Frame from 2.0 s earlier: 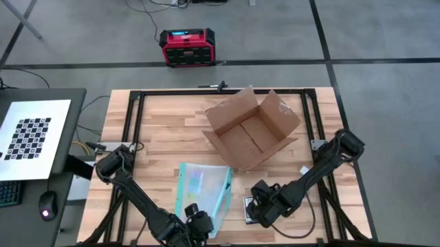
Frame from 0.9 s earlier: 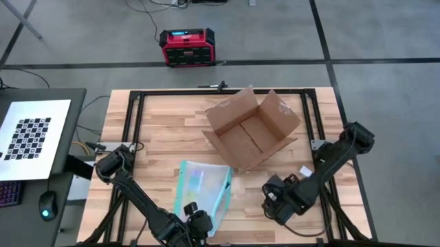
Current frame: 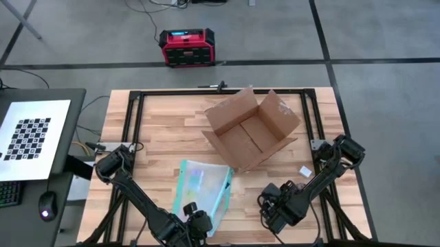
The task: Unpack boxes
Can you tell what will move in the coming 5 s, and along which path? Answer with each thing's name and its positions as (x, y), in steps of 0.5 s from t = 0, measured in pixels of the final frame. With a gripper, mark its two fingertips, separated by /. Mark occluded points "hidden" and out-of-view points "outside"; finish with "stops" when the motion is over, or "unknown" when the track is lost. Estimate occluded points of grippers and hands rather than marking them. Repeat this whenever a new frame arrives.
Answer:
robot's right gripper: (268, 203)/(278, 192) (273, 201)/(284, 191) (274, 201)/(285, 192) (277, 202)/(288, 193) (273, 206)/(285, 197) (276, 200)/(287, 191) (278, 201)/(293, 193) (276, 199)/(291, 191) (279, 198)/(295, 191) stops

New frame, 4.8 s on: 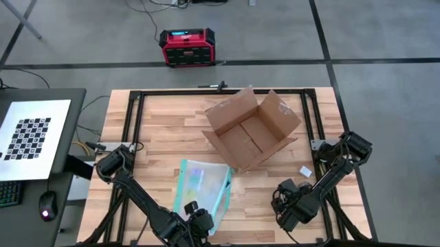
deck of playing cards: hidden hidden (280, 202) (255, 199) (230, 196) (218, 195) (212, 197) (212, 201) stops
robot's right gripper: (281, 200)/(297, 194) (276, 203)/(291, 196) (277, 205)/(288, 198) (256, 220)/(265, 210) (227, 205)/(233, 195) (214, 194)/(219, 184) (204, 204)/(209, 192) (240, 201)/(243, 188) (296, 178)/(303, 166) (300, 177)/(308, 167) (298, 180)/(304, 173)

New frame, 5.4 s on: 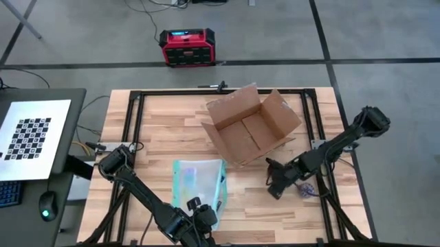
small white block: hidden (230, 197) (222, 190) (213, 183) (204, 176) stops
purple patterned ball: (306, 190) (306, 190) hidden hidden hidden hidden hidden (313, 198) (299, 204) (259, 199) hidden
robot's right gripper: (270, 190)/(274, 185) (228, 203)/(231, 198) (205, 197)/(207, 192) (222, 205)/(226, 190) (289, 186)/(296, 171) (303, 195)/(310, 180) (299, 202)/(307, 189) (306, 203)/(312, 192) (291, 205)/(295, 200) (251, 195)/(254, 192) (216, 195)/(219, 190)

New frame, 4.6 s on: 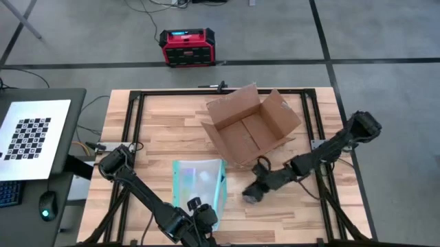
purple patterned ball: (250, 197) hidden hidden (222, 196) (222, 197) (221, 198) (221, 198) (222, 198) (222, 199) (223, 201) (223, 206)
robot's left gripper: (215, 222)/(215, 222) (215, 222)/(215, 222) (215, 221)/(215, 221) (217, 220)/(217, 220) (212, 226)/(214, 231) (204, 178)/(205, 184) (211, 166)/(210, 171) (222, 162)/(221, 166) (222, 162)/(221, 166) (223, 170)/(222, 171) (223, 174)/(223, 174)
robot's right gripper: (243, 193)/(246, 190) (210, 195)/(213, 190) (205, 204)/(207, 196) (233, 195)/(235, 186) (236, 192)/(236, 182) (235, 186)/(237, 177) (241, 191)/(246, 184) (243, 196)/(248, 189) (242, 194)/(247, 187) (240, 190)/(245, 183) (230, 184)/(234, 175)

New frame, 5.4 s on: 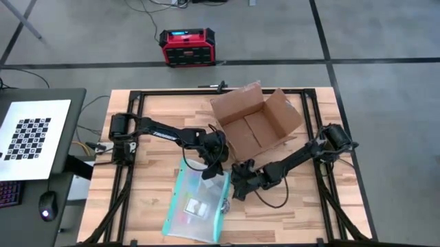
clear zipper pouch with teal trim: (197, 201) (197, 201) (197, 201) (197, 202) (197, 203) (197, 203) (197, 204) (197, 203) (201, 201) (215, 205) (224, 204)
deck of playing cards: (197, 208) (197, 208) (197, 208) (197, 210) (197, 213) (197, 215) (197, 215) (197, 215) (201, 213) (218, 223) (230, 223)
small white block: (208, 183) (208, 183) (208, 183) (209, 185) (209, 188) (208, 189) (208, 190) (208, 190) (212, 187) (220, 189) (224, 187)
robot's left gripper: (223, 175)/(223, 175) (223, 175)/(223, 175) (223, 175)/(223, 175) (226, 174)/(226, 174) (230, 174)/(229, 178) (230, 177)/(229, 181) (231, 178)/(230, 182) (230, 178)/(230, 178) (232, 175)/(232, 175) (234, 170)/(234, 170) (233, 165)/(233, 165)
robot's right gripper: (230, 181)/(233, 172) (229, 181)/(230, 174) (228, 176)/(228, 176) (230, 180)/(230, 180) (231, 181)/(231, 181) (231, 181)/(231, 181) (231, 181)/(231, 181) (231, 181)/(231, 181) (235, 192)/(235, 192) (247, 208)/(247, 208) (261, 222)/(261, 222)

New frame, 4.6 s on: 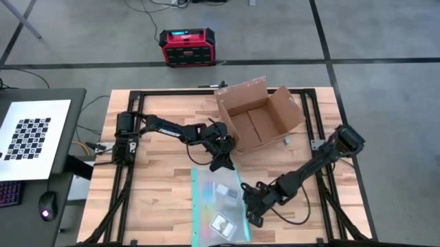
clear zipper pouch with teal trim: (219, 207) (224, 203) (225, 202) (225, 201) (225, 201) (212, 196) (191, 187) (184, 184) stops
open cardboard box: (258, 117) (258, 117) (258, 117) (258, 117) (258, 117) (258, 117) (258, 117) (258, 117) (258, 117) (258, 115) (239, 104)
deck of playing cards: (223, 226) (231, 222) (233, 219) (232, 217) (231, 217) (217, 209) (198, 198) (191, 194) stops
small white block: (222, 189) (224, 187) (223, 184) (222, 184) hidden hidden hidden hidden (167, 176) stops
robot's left gripper: (234, 169)/(234, 169) (233, 163)/(233, 163) (229, 167)/(229, 168) (231, 171)/(230, 174) (232, 194)/(233, 197) (204, 187)/(204, 189) (201, 169)/(202, 172) (221, 124)/(221, 130) (225, 120)/(222, 127) (228, 124)/(225, 129) (234, 133)/(234, 133)
robot's right gripper: (249, 212)/(249, 211) (265, 226)/(265, 226) (261, 221)/(262, 218) (273, 201)/(275, 193) (275, 194)/(275, 187) (281, 194)/(281, 187) (284, 195)/(284, 188) (275, 183)/(276, 176) (269, 176)/(271, 170) (270, 176)/(272, 171) (280, 175)/(283, 169)

